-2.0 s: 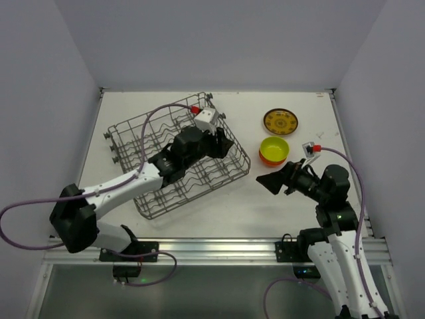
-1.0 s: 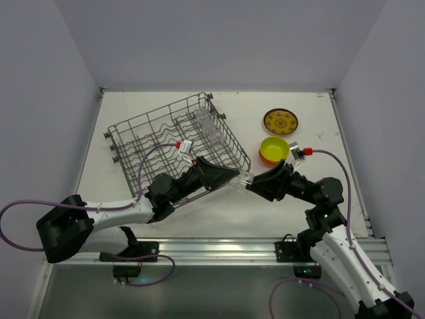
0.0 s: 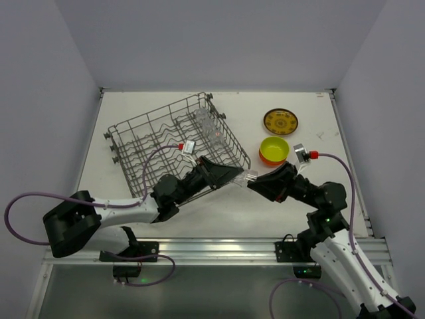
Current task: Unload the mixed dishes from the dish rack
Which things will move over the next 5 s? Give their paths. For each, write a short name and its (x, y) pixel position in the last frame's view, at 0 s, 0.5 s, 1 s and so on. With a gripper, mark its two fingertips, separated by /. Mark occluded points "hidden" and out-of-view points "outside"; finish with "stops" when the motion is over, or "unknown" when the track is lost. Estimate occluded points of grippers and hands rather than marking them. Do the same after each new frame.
clear drinking glass: (246, 178) (259, 171) (267, 189) (263, 210) (258, 208) (260, 199) (262, 194) stops
robot's left gripper: (242, 168)/(243, 168) (245, 155)/(257, 155) (192, 155)/(216, 152) (177, 161)/(203, 162) (174, 165)/(199, 167) (178, 168)/(202, 171) (183, 166)/(207, 170) (205, 135)/(228, 139) (207, 134)/(223, 138) (212, 132)/(225, 135) (214, 132)/(224, 135)
robot's right gripper: (248, 183)/(248, 180) (256, 173)/(256, 173) (268, 197)/(268, 197) (255, 212)/(256, 212) (250, 211)/(250, 211) (254, 197)/(255, 197) (251, 188)/(265, 186) (256, 188)/(278, 186) (253, 193)/(273, 188) stops

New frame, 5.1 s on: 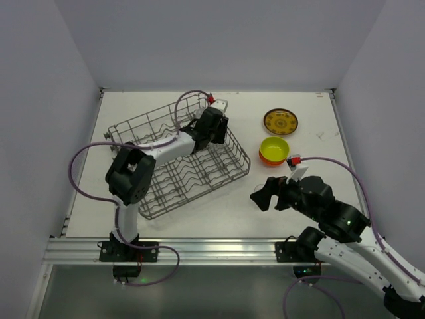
clear drinking glass: hidden hidden (224, 179) (226, 184) (229, 184) (228, 181) hidden (288, 182) (285, 191) (286, 197) (285, 195)
robot's left gripper: (213, 132)/(223, 135) (217, 132)/(226, 136) (219, 165)/(219, 172) (221, 173)/(220, 179) (223, 173)/(221, 179) (222, 158)/(227, 166) (187, 160)/(203, 161) (184, 166)/(202, 169) stops
robot's right gripper: (251, 195)/(271, 190) (252, 190)/(271, 185) (245, 197)/(249, 182) (239, 197)/(238, 184) (234, 190)/(234, 190) (247, 177)/(248, 176) (278, 177)/(279, 177) (280, 180)/(281, 180) (277, 188)/(278, 188) (277, 194)/(279, 194) (277, 192)/(278, 193)

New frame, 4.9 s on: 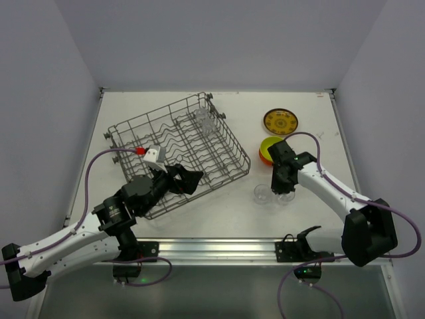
clear drinking glass: (208, 126) (208, 126) (208, 126) hidden hidden hidden hidden hidden hidden (210, 122) (219, 159)
robot's left gripper: (181, 167)/(202, 171) (182, 167)/(203, 172) (184, 167)/(205, 171) (182, 137)/(206, 140) (199, 119)/(218, 126) (203, 118)/(219, 124) (203, 119)/(219, 126) (207, 122)/(216, 125) (206, 120)/(216, 124) (200, 114)/(210, 118) (210, 152)/(211, 158)
robot's right gripper: (277, 193)/(278, 193) (276, 190)/(278, 190) (277, 181)/(285, 182) (291, 171)/(313, 174) (278, 180)/(299, 178) (276, 182)/(297, 178) (275, 183)/(296, 178) (275, 183)/(295, 178) (275, 183)/(295, 178) (266, 179)/(283, 174) (241, 175)/(246, 166)

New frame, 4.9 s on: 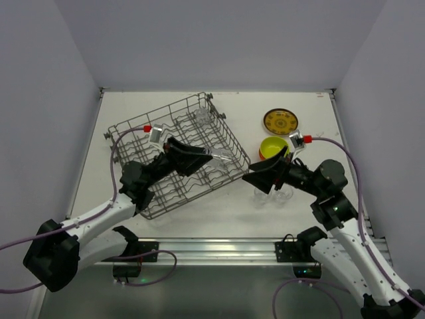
clear drinking glass: (218, 158) (226, 171) (235, 170) (287, 164) (309, 181) (308, 190) (304, 195) stops
robot's left gripper: (210, 150)/(211, 155) (219, 162)/(217, 167) (221, 162)/(221, 169) (188, 158)/(201, 160) (181, 164)/(198, 170) (182, 168)/(199, 177) (180, 168)/(197, 178) (180, 168)/(197, 178) (182, 166)/(202, 171) (184, 124)/(205, 125) (191, 109)/(209, 116)
robot's right gripper: (243, 175)/(249, 166) (234, 183)/(234, 175) (232, 176)/(232, 176) (282, 164)/(283, 164) (301, 177)/(302, 177) (299, 185)/(299, 185) (296, 193)/(298, 193) (294, 190)/(301, 193) (293, 156)/(310, 165) (267, 172)/(283, 176) (262, 179)/(275, 178)

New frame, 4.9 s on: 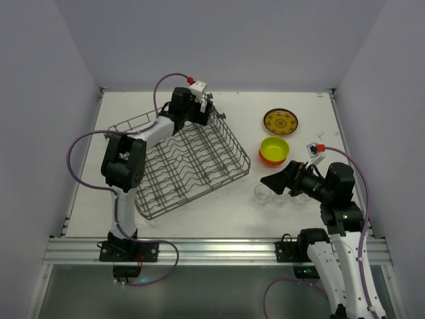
clear drinking glass: hidden hidden hidden (206, 103) (222, 145) (230, 164) (237, 166) (269, 158) (318, 177) (321, 185) (325, 194)
robot's left gripper: (191, 109)/(209, 116) (196, 108)/(208, 115) (200, 110)/(208, 114) (198, 90)/(207, 94) (215, 144)/(218, 144) (223, 156)/(223, 155) (225, 160)/(225, 158) (193, 154)/(200, 152) (163, 167)/(181, 172) (140, 177)/(160, 180) (142, 177)/(162, 181)
robot's right gripper: (262, 179)/(275, 178) (261, 181)/(274, 180) (261, 181)/(274, 180) (261, 180)/(273, 178) (252, 178)/(256, 172) (237, 179)/(239, 172) (235, 171)/(235, 171) (269, 158)/(270, 158) (315, 172)/(315, 172) (324, 183)/(324, 183) (321, 192)/(322, 192)

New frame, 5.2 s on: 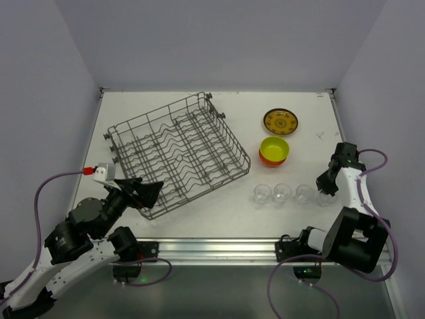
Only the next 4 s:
robot's left gripper: (142, 178)/(162, 181) (144, 178)/(163, 182) (145, 178)/(166, 182) (133, 167)/(159, 166) (100, 158)/(127, 149) (95, 166)/(123, 157) (97, 165)/(124, 157) stops
robot's right gripper: (321, 190)/(322, 191) (321, 179)/(327, 186) (327, 148)/(347, 166) (319, 165)/(348, 170) (303, 183)/(330, 182) (315, 185)/(344, 187) (316, 181)/(345, 184) stops

